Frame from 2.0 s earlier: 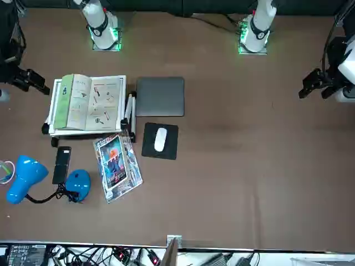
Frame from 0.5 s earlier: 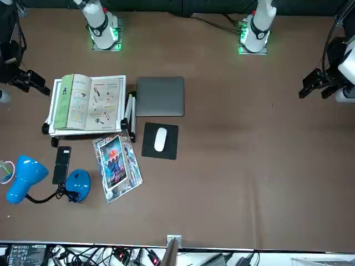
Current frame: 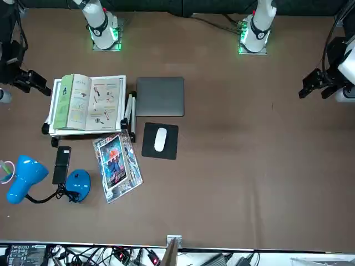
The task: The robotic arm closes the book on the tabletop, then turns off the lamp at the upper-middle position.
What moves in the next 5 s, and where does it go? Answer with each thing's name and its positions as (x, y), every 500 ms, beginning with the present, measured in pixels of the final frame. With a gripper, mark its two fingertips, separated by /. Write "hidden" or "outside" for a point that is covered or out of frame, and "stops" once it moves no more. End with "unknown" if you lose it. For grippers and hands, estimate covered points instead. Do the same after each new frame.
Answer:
left gripper: (50, 94)/(29, 91) (56, 95)/(35, 91) (68, 108)/(46, 101) (74, 117)/(53, 109) (66, 115)/(45, 107) (44, 101)/(22, 95) (33, 91)/(17, 92) (37, 90)/(26, 95) (44, 96)/(39, 102) (50, 101)/(48, 107) (54, 104)/(52, 110)

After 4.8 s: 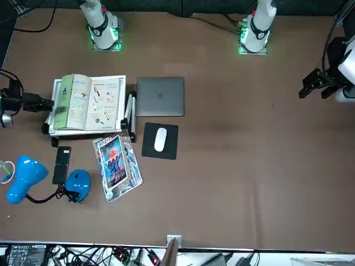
colorful paperback book: (88, 103) (88, 103) (88, 103) (88, 103) (87, 103) (87, 103) (86, 102) (85, 101) (86, 101) (87, 100) (95, 101)
left gripper: (54, 104)/(52, 109) (55, 105)/(53, 110) (56, 106)/(55, 111) (59, 107)/(57, 112) (61, 108)/(59, 112) (62, 108)/(59, 111) (61, 105)/(58, 110) (59, 102)/(57, 107) (64, 101)/(62, 105) (69, 100)/(67, 104) (83, 100)/(81, 104)

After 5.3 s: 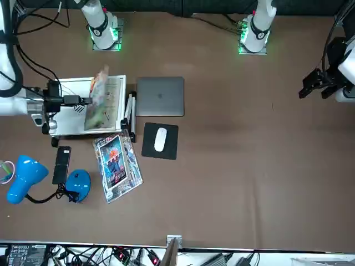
left gripper: (92, 100)/(90, 103) (104, 104)/(103, 106) (112, 105)/(111, 107) (116, 104)/(116, 106) (114, 101)/(113, 103) (114, 106)/(113, 108) (114, 112)/(113, 113) (113, 112)/(111, 114) (107, 113)/(106, 114) (98, 117)/(97, 119) (89, 122)/(88, 123)

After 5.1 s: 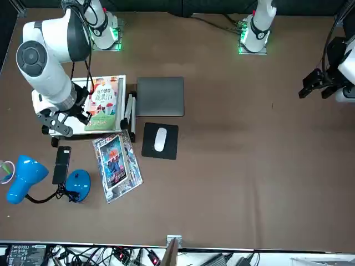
left gripper: (88, 122)/(86, 124) (92, 134)/(90, 135) (96, 150)/(94, 151) (97, 159)/(95, 160) (95, 168)/(93, 169) (93, 173)/(91, 175) (92, 176)/(90, 177) stops

